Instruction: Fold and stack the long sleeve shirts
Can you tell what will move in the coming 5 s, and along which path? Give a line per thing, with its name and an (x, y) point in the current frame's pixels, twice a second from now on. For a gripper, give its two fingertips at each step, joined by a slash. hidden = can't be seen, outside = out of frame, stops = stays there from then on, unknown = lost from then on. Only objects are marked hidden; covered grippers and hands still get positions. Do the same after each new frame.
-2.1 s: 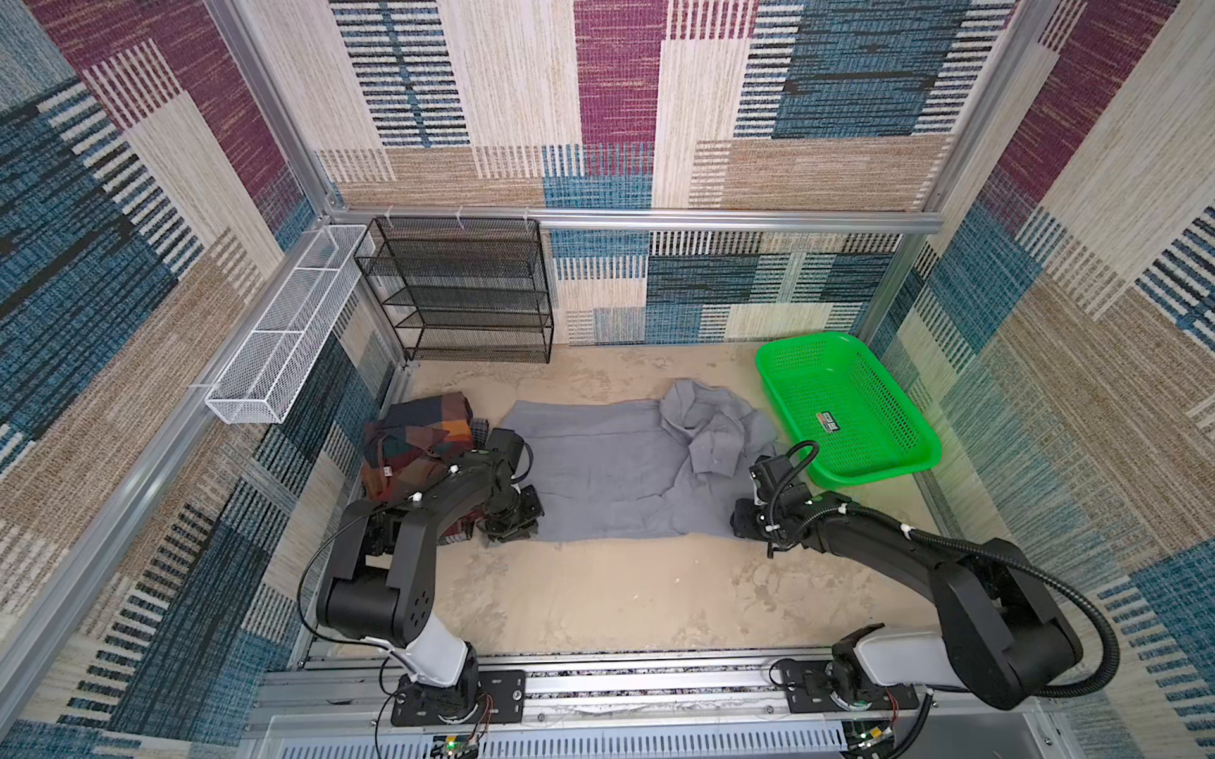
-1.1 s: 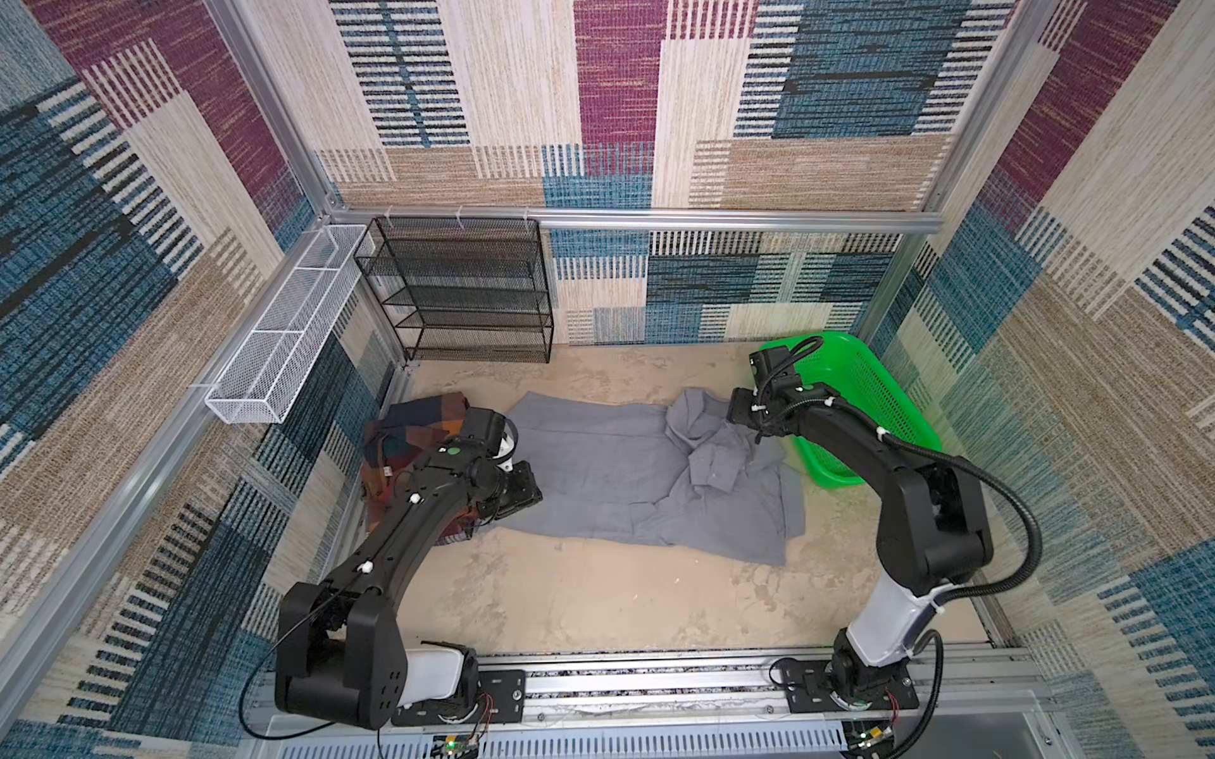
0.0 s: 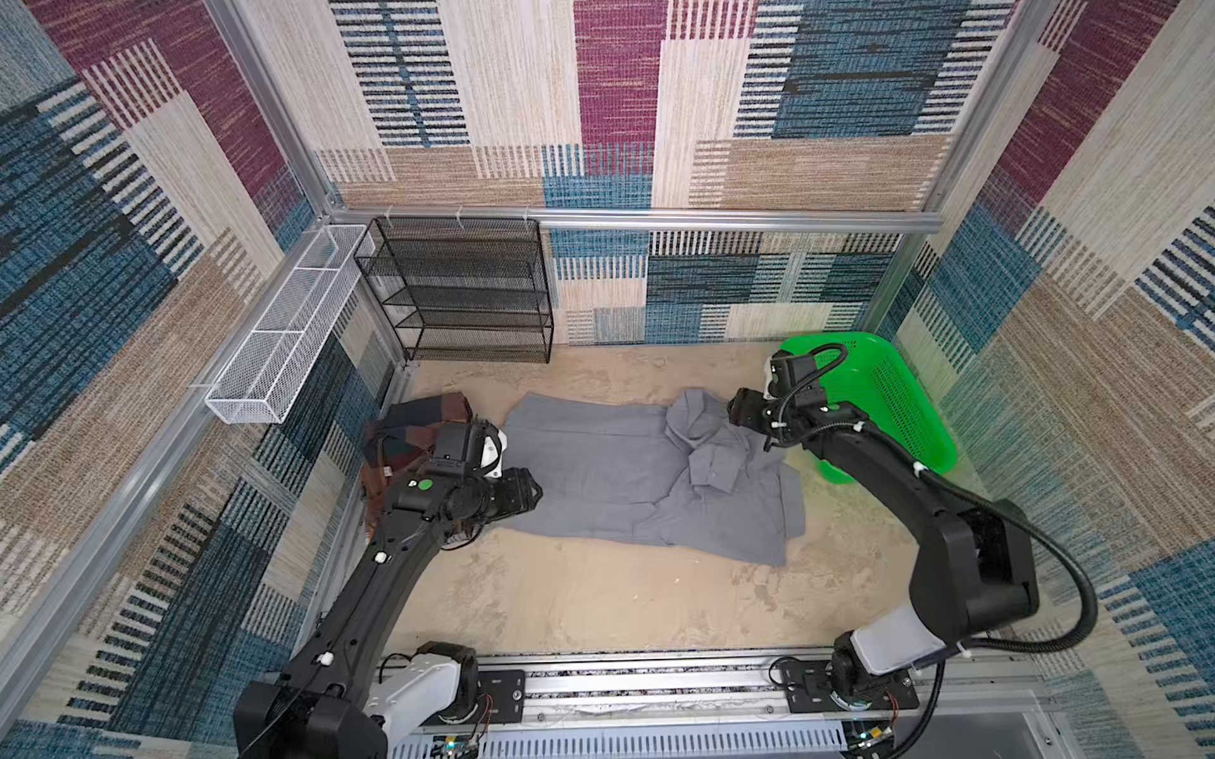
robot's left gripper: (513, 501)/(541, 492) (508, 494)/(541, 487) (504, 493)/(537, 486) (503, 488)/(537, 480) (475, 477)/(513, 467) (459, 484)/(499, 472) (463, 501)/(504, 487) (496, 533)/(532, 517) (521, 566)/(550, 547) (523, 569)/(552, 547) (526, 554)/(556, 534)
robot's right gripper: (730, 406)/(760, 416) (718, 482)/(741, 488) (721, 481)/(734, 483) (713, 443)/(714, 443) (658, 446)/(658, 446) (584, 456)/(585, 456) (547, 476)/(556, 479) (600, 487)/(633, 488) (616, 515)/(644, 514) (627, 503)/(630, 502) (632, 458)/(633, 458)

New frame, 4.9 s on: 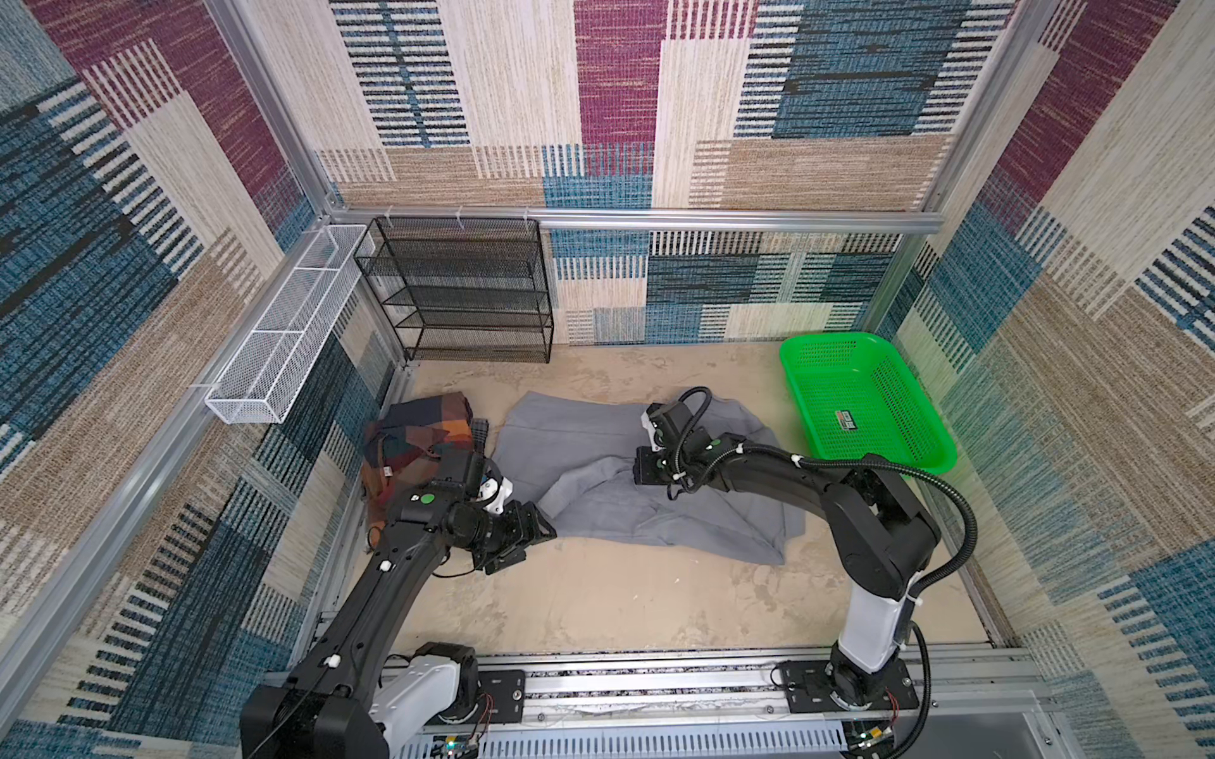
robot's left gripper: (526, 555)/(555, 535) (528, 536)/(561, 516) (533, 510)/(567, 495) (500, 486)/(541, 479) (492, 484)/(536, 479) (498, 486)/(541, 481) (506, 490)/(547, 489) (531, 521)/(565, 511) (562, 549)/(599, 544) (587, 511)/(631, 515) (597, 492)/(633, 494)
robot's right gripper: (634, 469)/(634, 469) (631, 451)/(631, 451) (624, 448)/(643, 449) (581, 489)/(602, 491) (581, 482)/(591, 484) (574, 455)/(576, 455) (590, 469)/(590, 469) (555, 466)/(577, 465) (587, 419)/(621, 417) (661, 402)/(702, 400) (705, 405)/(749, 401)

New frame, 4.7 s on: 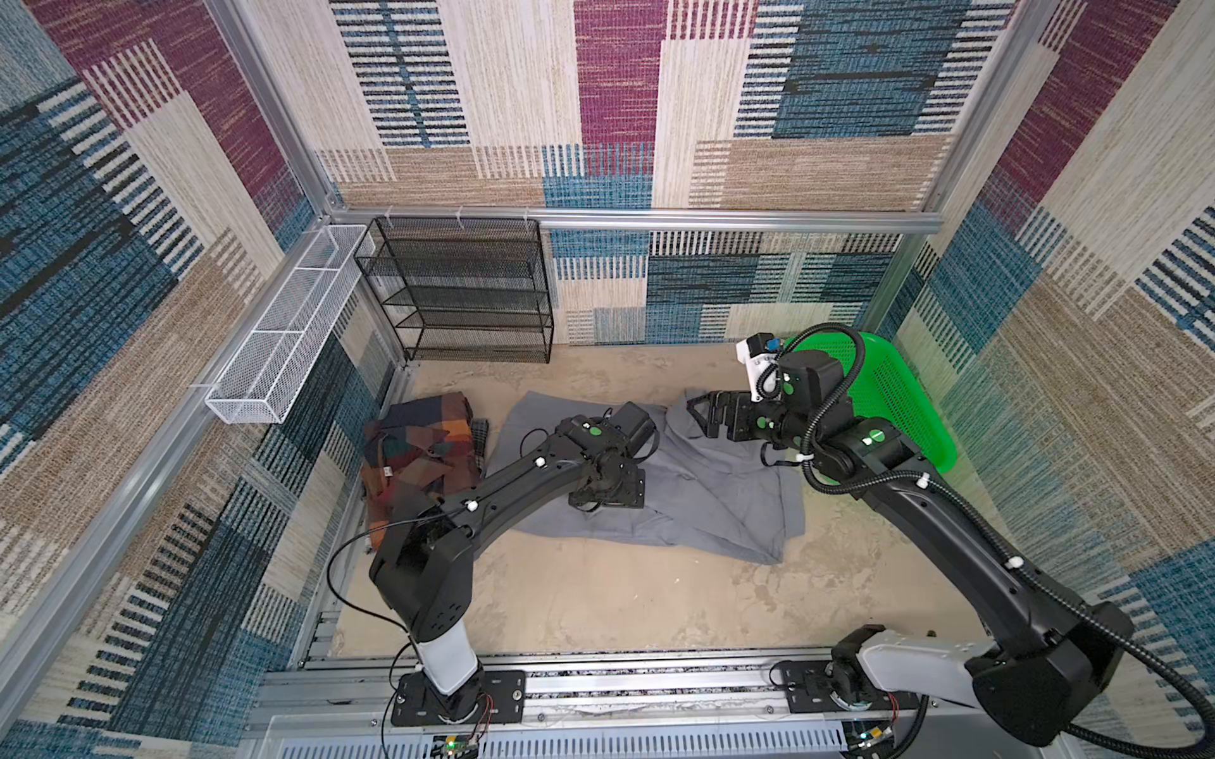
robot's left gripper: (591, 497)/(633, 499) (597, 488)/(631, 490) (603, 490)/(620, 493) (609, 489)/(646, 497) (600, 486)/(632, 495) (601, 488)/(621, 495) (604, 485)/(605, 485) (610, 450)/(612, 450) (570, 458)/(572, 458) (577, 449)/(579, 447) (552, 455)/(553, 453)
robot's right gripper: (688, 405)/(731, 403) (712, 406)/(755, 401) (717, 410)/(759, 402) (719, 418)/(760, 409) (732, 419)/(773, 408) (733, 424)/(772, 409) (732, 425)/(770, 409) (731, 422)/(770, 408) (714, 433)/(755, 425) (695, 463)/(735, 458) (686, 501)/(705, 500)

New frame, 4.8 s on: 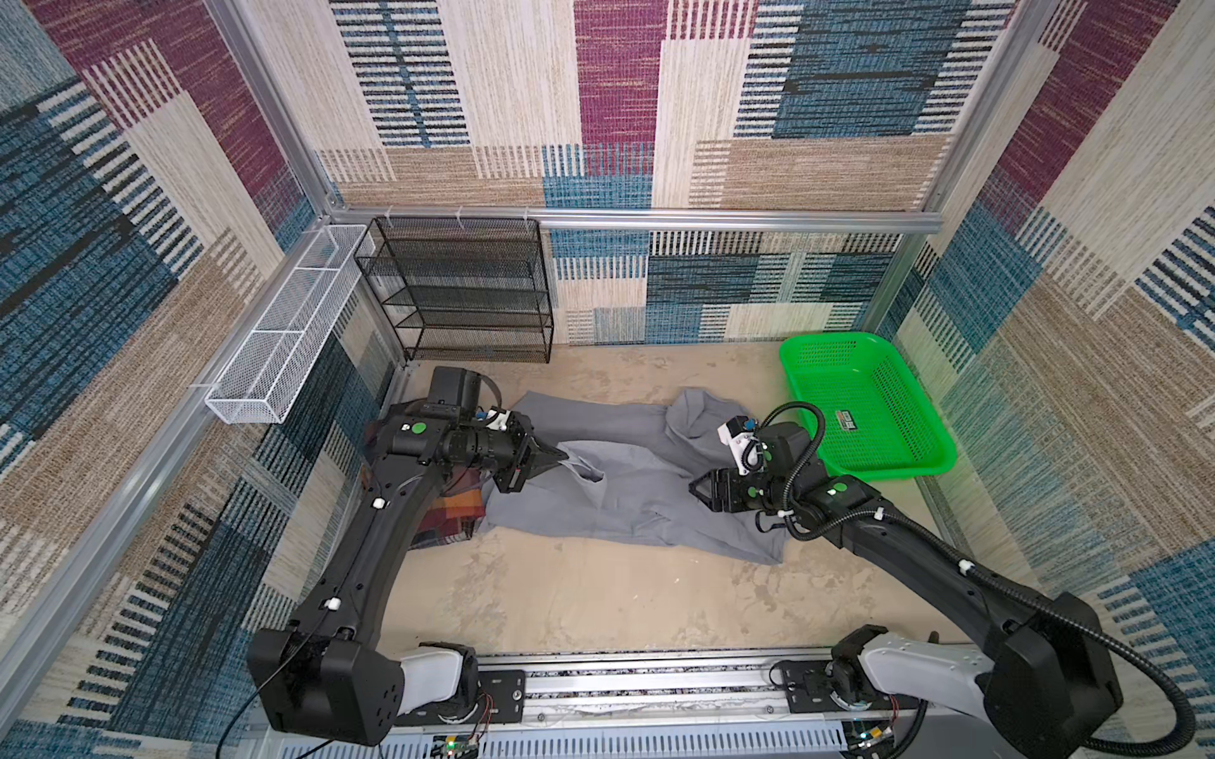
robot's left gripper: (567, 459)/(568, 457) (545, 460)/(546, 458) (527, 461)/(527, 460) (527, 463)/(527, 461) (506, 468)/(508, 454) (491, 476)/(503, 445) (504, 544)/(530, 519) (514, 494)/(540, 477) (509, 503)/(536, 485) (520, 551)/(547, 530) (518, 549)/(545, 529)
robot's right gripper: (690, 488)/(714, 486) (682, 509)/(697, 509) (688, 513)/(702, 513) (694, 507)/(709, 506) (694, 514)/(709, 513) (691, 511)/(709, 509) (685, 491)/(705, 489) (680, 501)/(701, 499) (684, 503)/(705, 502) (692, 532)/(715, 533) (691, 501)/(714, 500)

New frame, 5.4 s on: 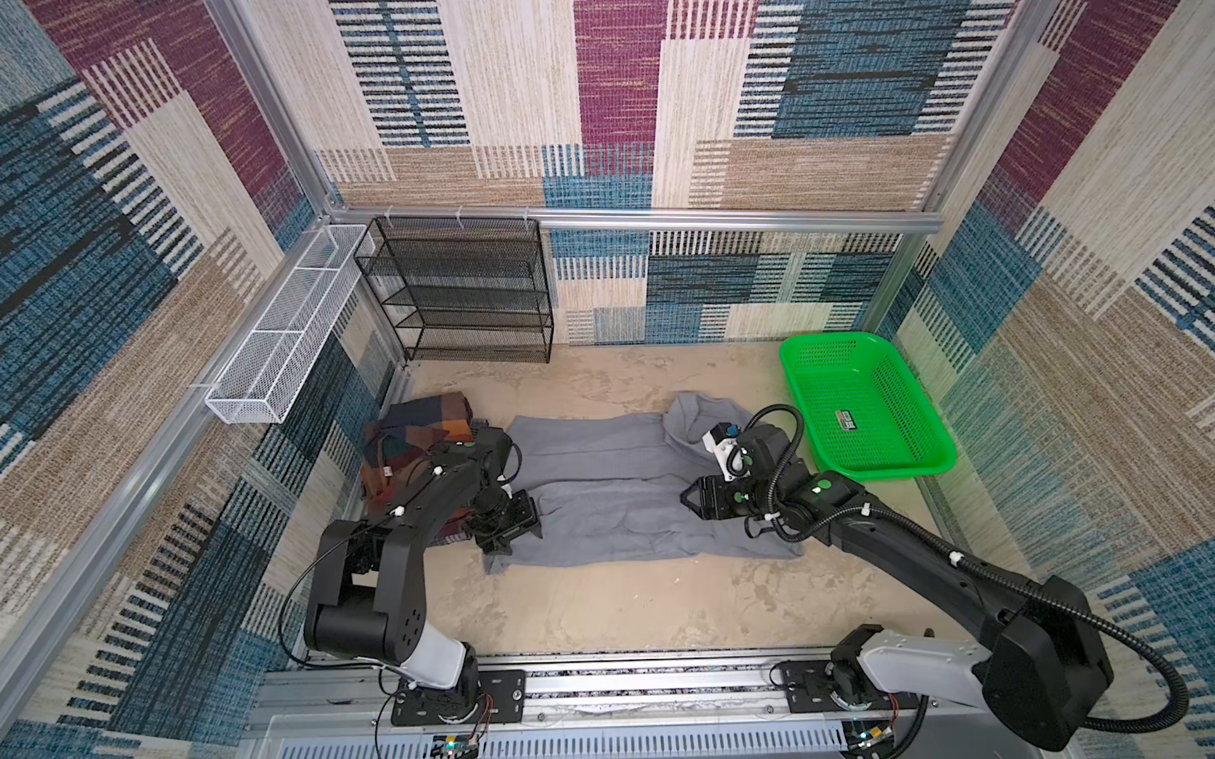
robot's left gripper: (512, 551)/(541, 536) (514, 543)/(541, 531) (523, 529)/(527, 527) (523, 505)/(525, 504) (537, 512)/(539, 510) (543, 512)/(545, 510) (523, 523)/(525, 521) (512, 541)/(522, 531) (502, 516)/(523, 497) (545, 528)/(567, 515) (517, 539)/(540, 526)
robot's right gripper: (681, 498)/(704, 496) (683, 496)/(706, 492) (683, 496)/(706, 491) (682, 512)/(705, 508) (686, 522)/(711, 517) (688, 517)/(713, 512) (687, 522)/(712, 518) (696, 523)/(722, 521) (692, 511)/(717, 509) (691, 525)/(717, 525) (699, 524)/(724, 526)

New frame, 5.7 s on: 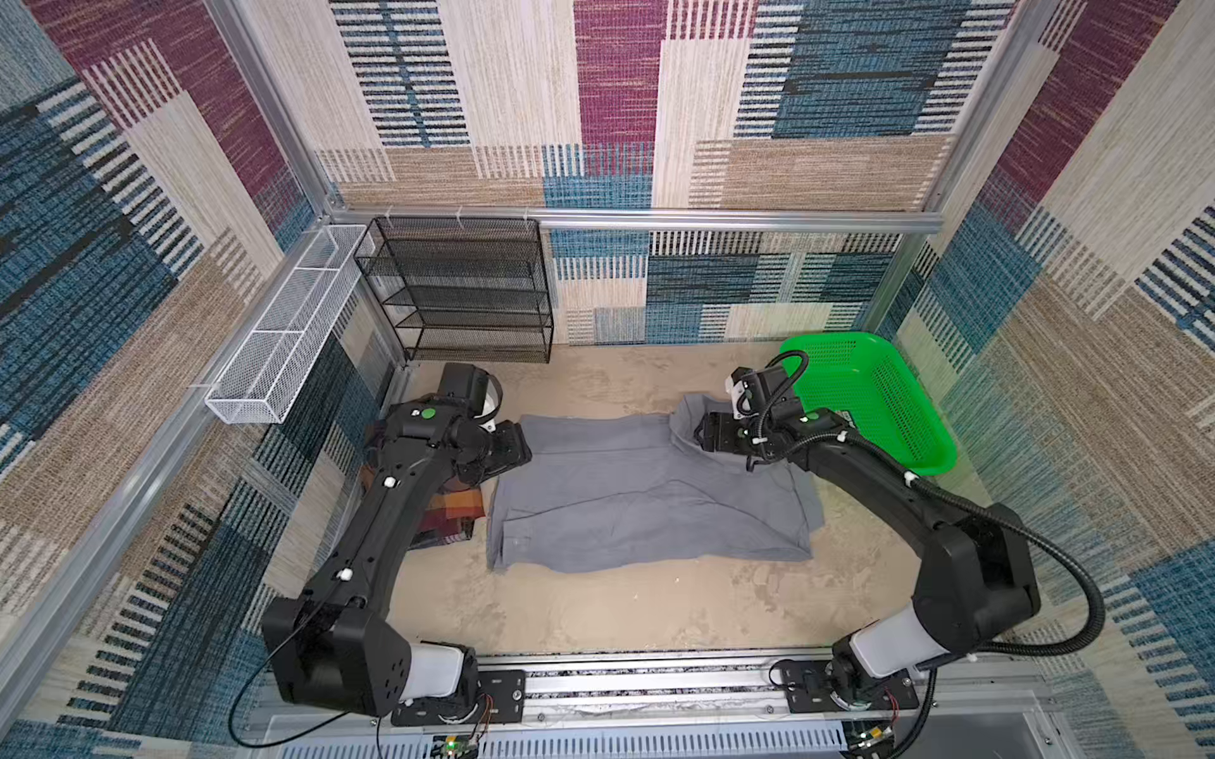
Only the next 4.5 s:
robot's left gripper: (500, 468)/(531, 455) (500, 462)/(531, 442) (503, 449)/(533, 431) (508, 434)/(537, 418) (516, 421)/(544, 408) (518, 429)/(544, 418) (514, 428)/(541, 418) (525, 428)/(533, 425) (522, 410)/(524, 410) (506, 442)/(507, 441)
robot's right gripper: (697, 433)/(733, 438) (750, 442)/(786, 457) (761, 449)/(767, 451) (763, 411)/(763, 411) (767, 357)/(767, 358) (780, 328)/(781, 328) (774, 335)/(775, 335) (774, 337)/(774, 337) (778, 341)/(779, 341) (789, 386)/(790, 387)

